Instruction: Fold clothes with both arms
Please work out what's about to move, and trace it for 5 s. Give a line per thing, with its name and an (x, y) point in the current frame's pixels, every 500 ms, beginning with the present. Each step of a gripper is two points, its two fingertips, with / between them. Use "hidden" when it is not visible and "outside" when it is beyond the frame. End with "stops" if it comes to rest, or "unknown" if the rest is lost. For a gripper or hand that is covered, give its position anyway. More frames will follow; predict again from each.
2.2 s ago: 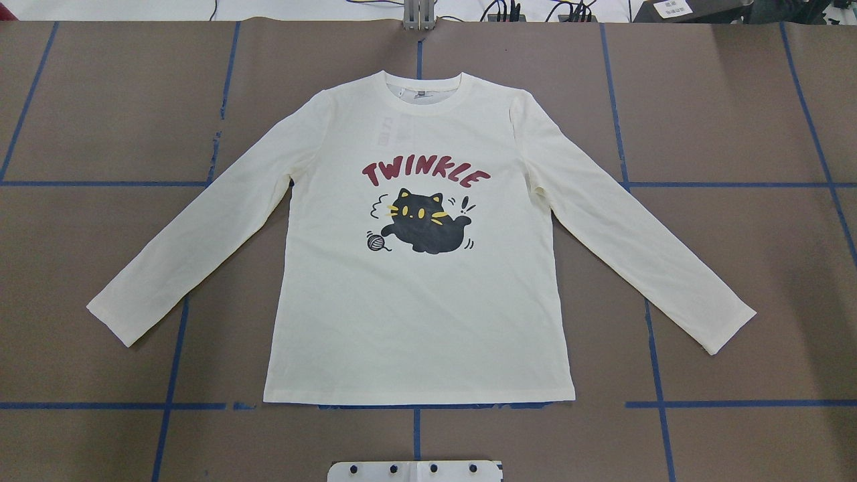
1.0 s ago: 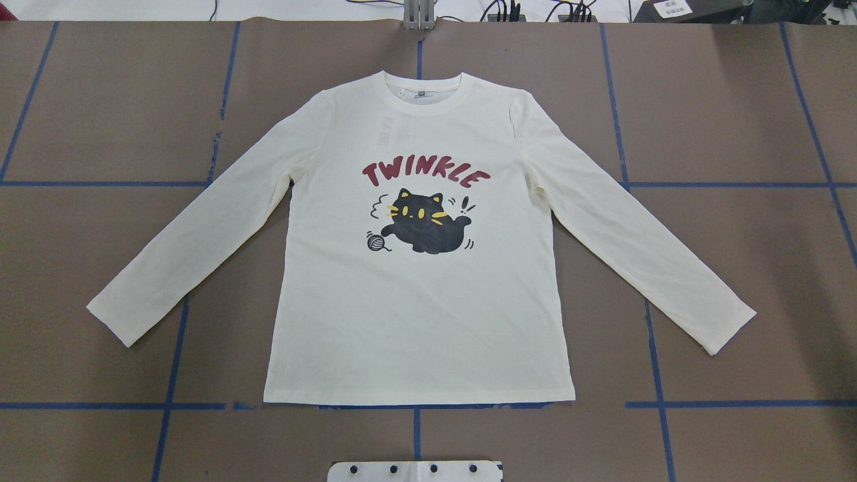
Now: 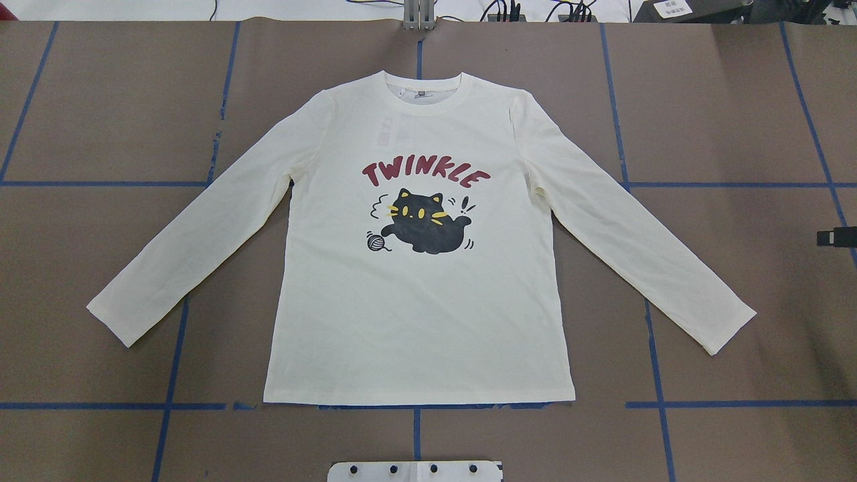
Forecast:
white long-sleeve cat shirt: (420, 242) (420, 242) (420, 242) (420, 242) (420, 242) (420, 242) (416, 241) (406, 239) (399, 239) (393, 240) (387, 241)
robot's right gripper: (820, 239)/outside (735, 280)/(772, 286) (732, 293)/(761, 297) (736, 297)/(760, 300) (732, 303)/(755, 306) (738, 305)/(742, 305) (723, 292)/(723, 292) (624, 217)/(624, 217) (542, 120)/(543, 120) (420, 78)/(421, 78) (347, 124)/(348, 124)

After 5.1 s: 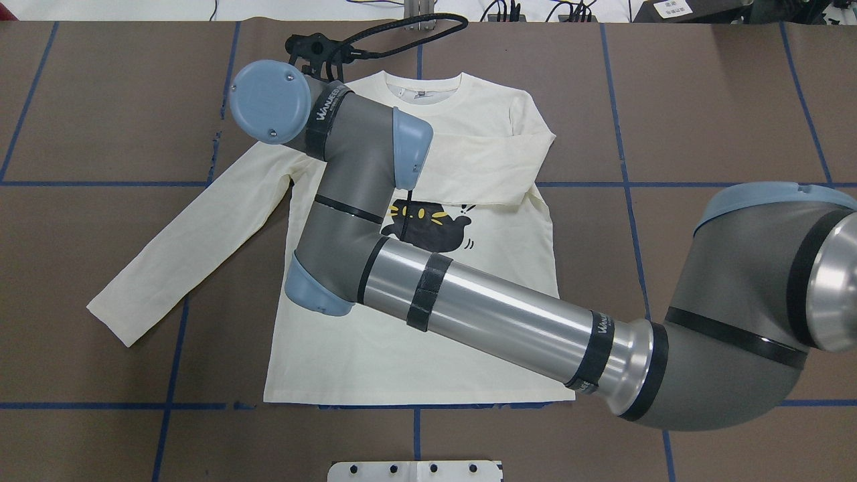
robot's left gripper: outside outside outside outside outside (53, 258)/(93, 281) (96, 303)/(132, 325) (106, 322)/(137, 342) (112, 327)/(135, 343) stops
robot's right gripper: (339, 129)/(339, 129) (316, 131)/(329, 134) (295, 106)/(344, 119) (385, 91)/(443, 101) (543, 109)/(602, 105) (678, 139)/(733, 129) (748, 168)/(804, 160) (755, 172)/(812, 164) stops

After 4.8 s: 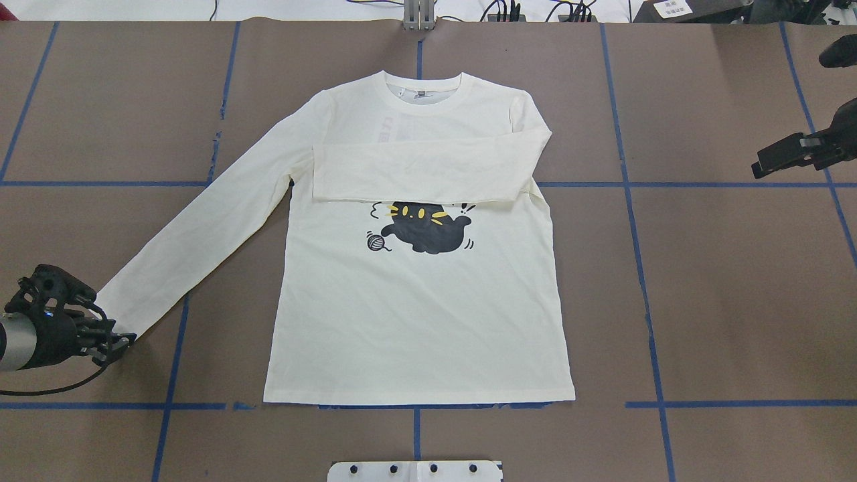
white long-sleeve cat shirt: (386, 241) (386, 241) (386, 241) (386, 241) (390, 240) (402, 238) (412, 239) (418, 241) stops
robot's left gripper: (118, 328)/(133, 337) (116, 328)/(138, 343) (119, 330)/(137, 342) (127, 330)/(128, 331) (133, 305)/(133, 305) (199, 204)/(199, 204) (319, 128)/(319, 128) (441, 88)/(441, 88) (502, 123)/(503, 124) (503, 136)/(531, 143) (435, 137)/(484, 152)
robot's right gripper: (756, 173)/(812, 164) (756, 173)/(812, 165) (756, 173)/(813, 165) (756, 173)/(813, 165) (757, 173)/(813, 165) (759, 172)/(816, 164) (762, 171)/(819, 165) (764, 171)/(821, 164) (768, 168)/(825, 162) (763, 163)/(821, 157) (699, 135)/(754, 126)

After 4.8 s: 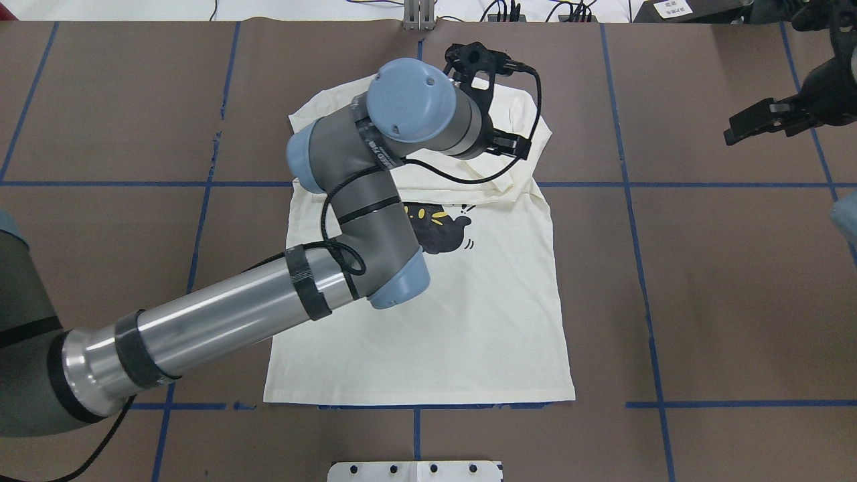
robot's left gripper: (466, 137)/(516, 150) (353, 118)/(399, 141) (241, 93)/(280, 122) (216, 98)/(253, 126) stops
robot's right gripper: (730, 142)/(786, 133) (613, 128)/(667, 119) (501, 128)/(550, 122) (450, 138)/(491, 133) (449, 149)/(474, 147) (457, 157)/(476, 155) (459, 158)/(478, 156) (464, 159)/(470, 158) (481, 147)/(481, 147) (513, 135)/(513, 135) (528, 129)/(529, 129)

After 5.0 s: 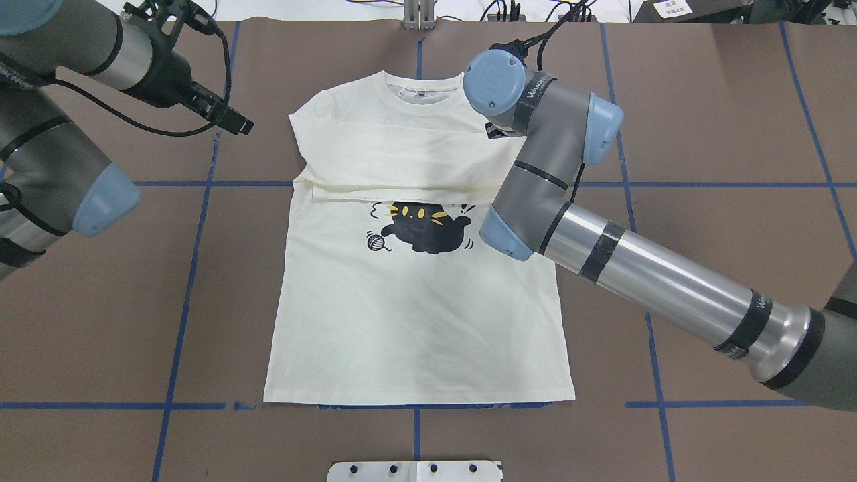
robot's left gripper: (212, 101)/(249, 128) (214, 101)/(253, 127) (203, 135)/(247, 154) (232, 233)/(281, 236) (271, 335)/(307, 329) (264, 385)/(295, 380) (263, 390)/(290, 386) (265, 390)/(288, 387) (266, 391)/(285, 388) (262, 392)/(280, 389) (271, 393)/(272, 393)
robot's right gripper: (528, 129)/(529, 129) (512, 125)/(543, 117) (538, 146)/(589, 146) (564, 223)/(611, 241) (568, 313)/(607, 336) (562, 334)/(601, 357) (560, 339)/(599, 361) stops

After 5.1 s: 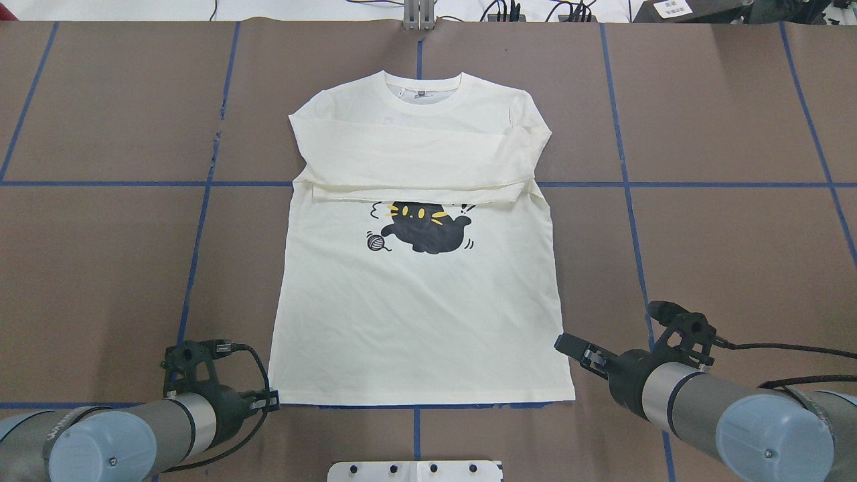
white long-sleeve cat shirt: (419, 242) (419, 242) (419, 242) (419, 242) (419, 242) (419, 242) (419, 242) (411, 290) (407, 301) (411, 242) (409, 224)
robot's left gripper: (271, 394)/(272, 394) (274, 393)/(275, 393) (275, 383)/(276, 383) (272, 379)/(273, 379) (272, 379)/(273, 379) (272, 379)/(273, 379) (272, 380)/(273, 380) (237, 417)/(238, 417) (206, 397)/(207, 397) (230, 239)/(232, 239) (246, 161)/(248, 161)
robot's right gripper: (558, 342)/(598, 364) (559, 361)/(594, 383) (564, 382)/(597, 403) (558, 385)/(586, 402) (554, 385)/(578, 400) (563, 388)/(571, 393) (568, 387)/(569, 388) (592, 396)/(594, 397) (611, 368)/(612, 368) (584, 241)/(585, 242) (554, 143)/(556, 144)

